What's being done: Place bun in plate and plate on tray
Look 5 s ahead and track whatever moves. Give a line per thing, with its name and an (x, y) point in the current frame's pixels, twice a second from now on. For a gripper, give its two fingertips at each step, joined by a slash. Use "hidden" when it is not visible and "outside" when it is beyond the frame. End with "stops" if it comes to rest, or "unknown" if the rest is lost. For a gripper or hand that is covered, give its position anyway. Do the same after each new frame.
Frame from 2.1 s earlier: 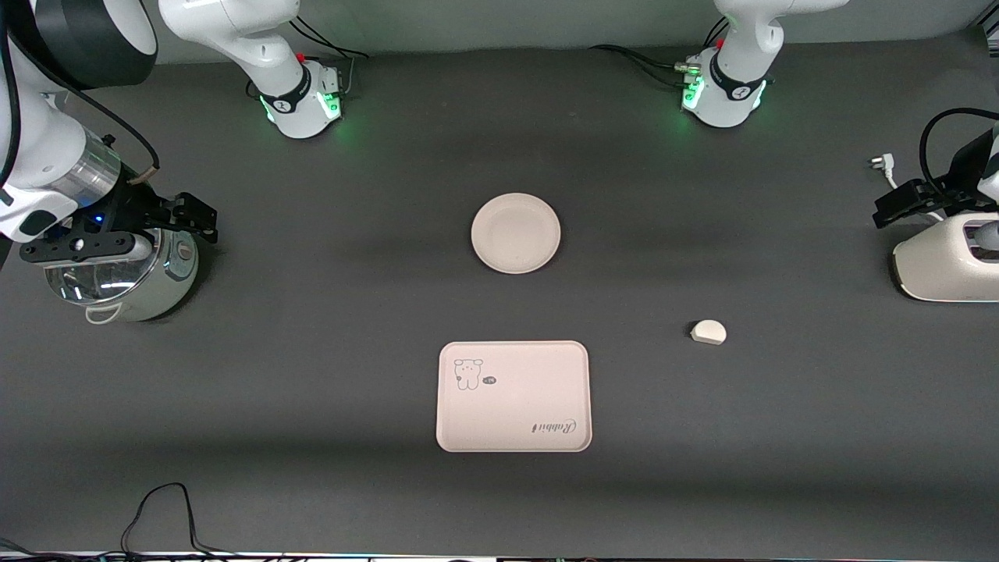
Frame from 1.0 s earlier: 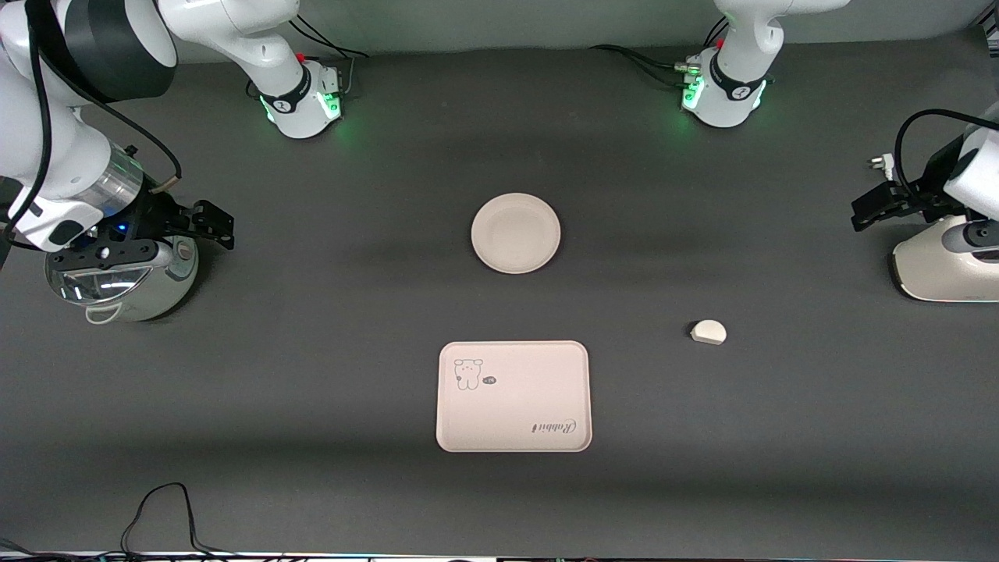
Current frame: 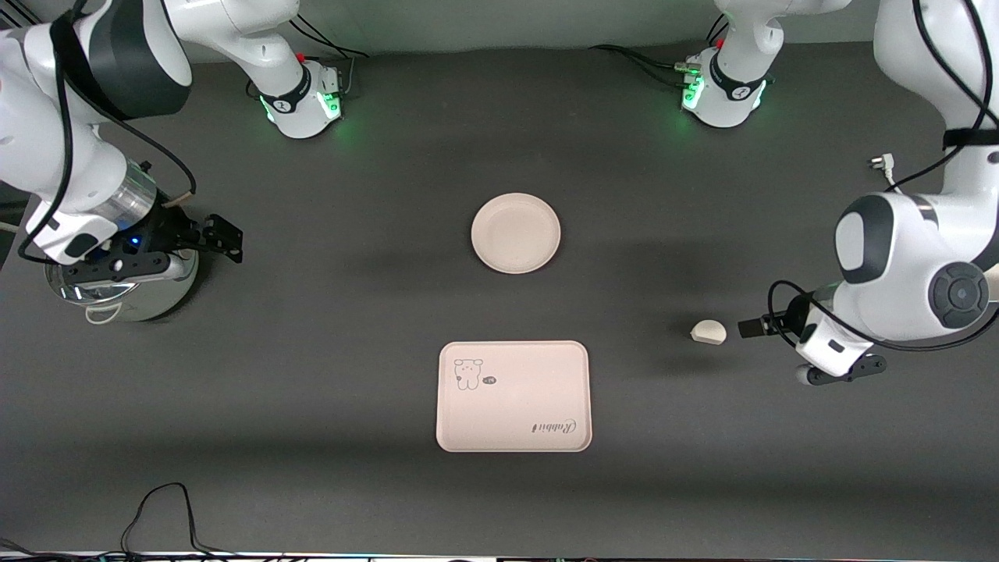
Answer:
small white bun: (709, 331) (709, 331) (710, 327) (711, 323) (707, 315) (670, 273) (634, 231) hidden hidden hidden hidden
robot's left gripper: (743, 329)/(787, 320) (737, 333)/(768, 308) (703, 346)/(726, 315) (703, 340)/(718, 321) (711, 323)/(716, 317) (711, 281)/(719, 274) (668, 221)/(679, 215) (555, 221)/(566, 217) (517, 231)/(530, 228) (509, 233)/(527, 227) (499, 237)/(536, 225)
robot's right gripper: (183, 266)/(239, 259) (182, 277)/(238, 271) (177, 277)/(231, 266) (189, 282)/(239, 270) (201, 277)/(251, 263) (229, 268)/(278, 252) (232, 258)/(280, 243) (228, 254)/(277, 244) (230, 255)/(279, 245) (249, 252)/(298, 241) (256, 249)/(305, 240)

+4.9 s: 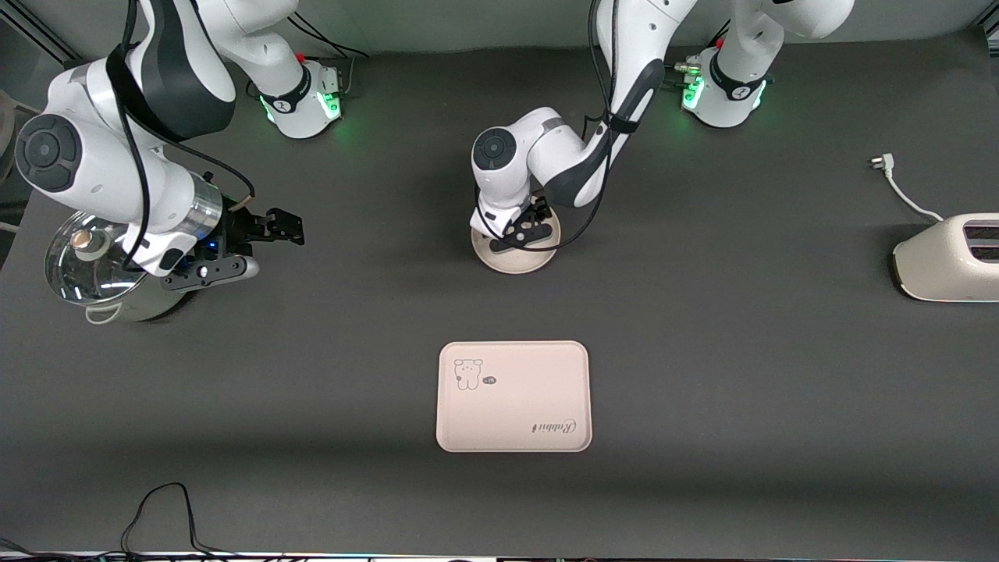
small white bun: hidden hidden (515, 233) (515, 233) (515, 233) (515, 233) (515, 233) (519, 237) (529, 242) (540, 244) (541, 279)
round beige plate: (515, 233) (515, 233) (515, 233) (515, 233) (515, 233) (515, 233) (515, 233) (518, 238) (526, 243) (537, 244) (538, 280)
robot's left gripper: (499, 235)/(536, 224) (523, 267)/(563, 251) (677, 313)/(723, 293) (782, 292)/(835, 275) (865, 272)/(923, 259) (847, 271)/(907, 263) (827, 293)/(885, 289) (823, 298)/(880, 294) (838, 308)/(898, 305) (847, 315)/(908, 311) (849, 318)/(909, 313)
robot's right gripper: (252, 250)/(300, 240) (274, 248)/(322, 239) (359, 238)/(406, 231) (414, 244)/(457, 242) (441, 245)/(480, 242) (454, 240)/(491, 237) (464, 245)/(489, 243) (477, 246)/(482, 246) (481, 246)/(483, 246) (493, 238)/(496, 238) (489, 264)/(492, 264)

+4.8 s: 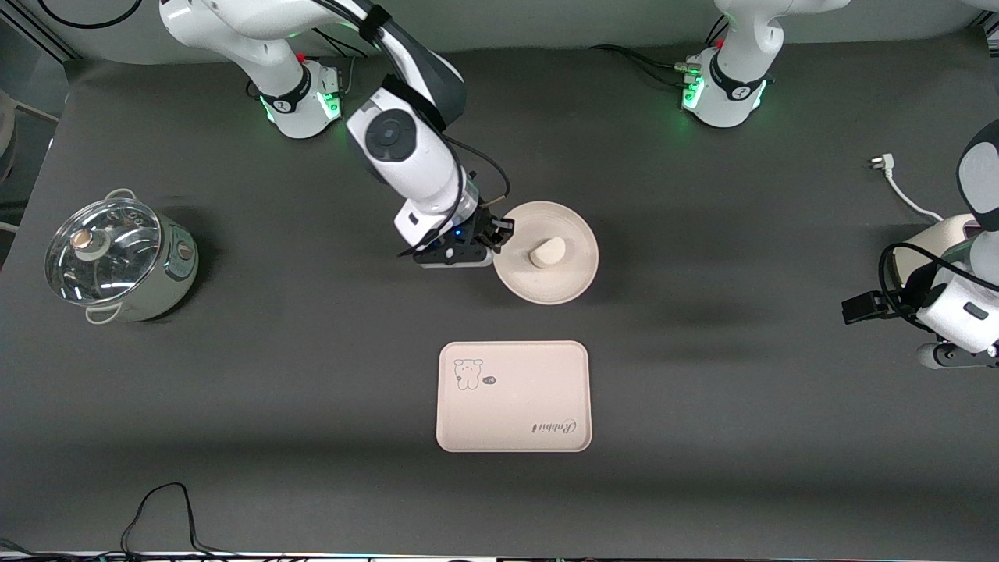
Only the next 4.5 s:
small white bun: (548, 251) (530, 322) (517, 381) (515, 405) stops
round beige plate: (545, 253) (527, 323) (514, 382) (512, 407) stops
robot's left gripper: (849, 317)/(909, 313) (849, 318)/(910, 313) (848, 318)/(909, 313) (848, 318)/(909, 313) (848, 318)/(909, 313) (848, 318)/(909, 313) (846, 316)/(907, 312) (883, 263)/(950, 257) (886, 235)/(955, 229) (885, 235)/(952, 229)
robot's right gripper: (495, 250)/(498, 250) (471, 317)/(473, 317) (460, 382)/(462, 383) (467, 398)/(469, 398) (461, 396)/(482, 400) (417, 369)/(462, 373) (272, 337)/(325, 338) (177, 245)/(232, 249) (145, 239)/(200, 243) (143, 232)/(198, 236)

